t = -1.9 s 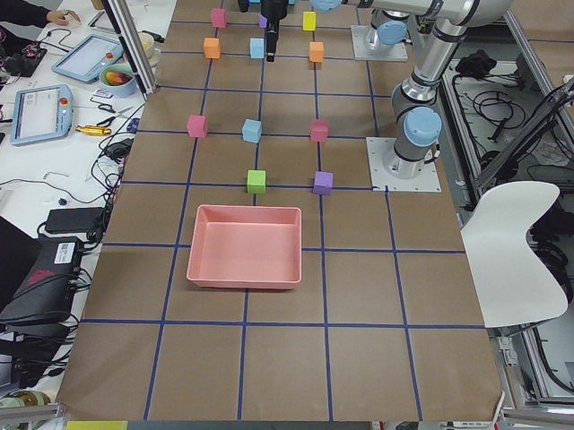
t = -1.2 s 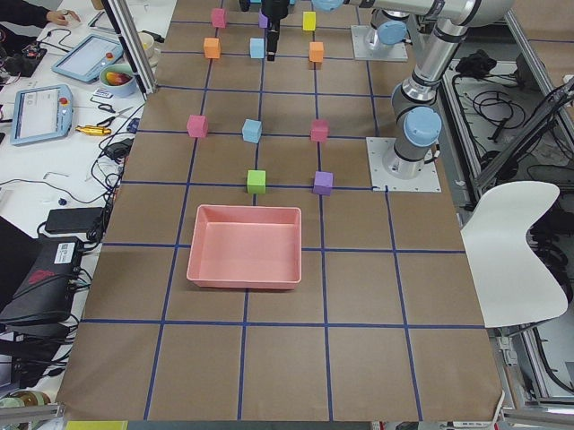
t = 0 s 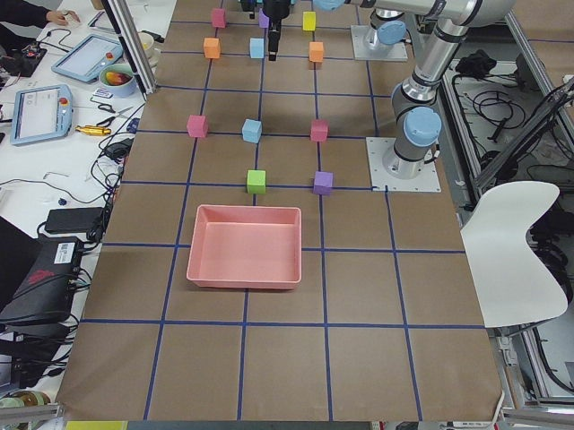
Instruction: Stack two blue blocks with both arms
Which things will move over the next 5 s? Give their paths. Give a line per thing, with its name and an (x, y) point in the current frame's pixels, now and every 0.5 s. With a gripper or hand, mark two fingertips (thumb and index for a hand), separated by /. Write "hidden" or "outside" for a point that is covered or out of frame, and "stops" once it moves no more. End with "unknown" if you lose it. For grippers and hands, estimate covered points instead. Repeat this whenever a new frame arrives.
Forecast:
robot's left gripper: (272, 62)/(273, 44) (272, 62)/(273, 45) (272, 63)/(273, 45) (272, 63)/(273, 45) (273, 63)/(275, 45) (275, 86)/(278, 68) (251, 105)/(257, 88) (244, 116)/(251, 100) (244, 126)/(247, 109) (251, 137)/(254, 120) (255, 138)/(257, 126)
robot's right gripper: (253, 22)/(255, 11) (252, 41)/(254, 30) (254, 50)/(256, 39) (256, 58)/(258, 47) (255, 54)/(256, 47) (256, 57)/(258, 50) (267, 75)/(270, 68) (277, 88)/(280, 80) (282, 92)/(284, 85) (281, 96)/(283, 88) (276, 96)/(280, 85)

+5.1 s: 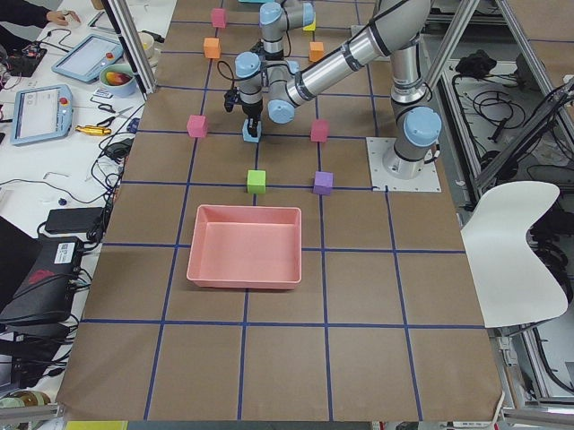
light blue block: (252, 131) (255, 111) (257, 91) (261, 76) (268, 75) (274, 74) (277, 76) stops
robot's left gripper: (254, 137)/(256, 127) (248, 125)/(250, 115) (255, 101)/(256, 91) (265, 81)/(267, 72) (274, 79)/(275, 71) (277, 81)/(279, 73) (281, 82)/(282, 75) (281, 83)/(282, 76) (282, 86)/(283, 73) (279, 75)/(281, 60) (268, 68)/(271, 51)
robot's right gripper: (276, 96)/(279, 84) (264, 72)/(268, 61) (263, 31)/(267, 21) (271, 8)/outside outside outside outside outside outside stops

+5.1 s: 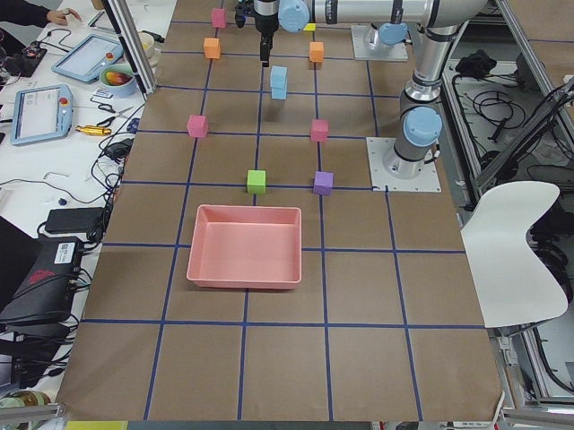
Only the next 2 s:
person's hand: (67, 23)/(80, 19) (66, 21)/(74, 13) stops

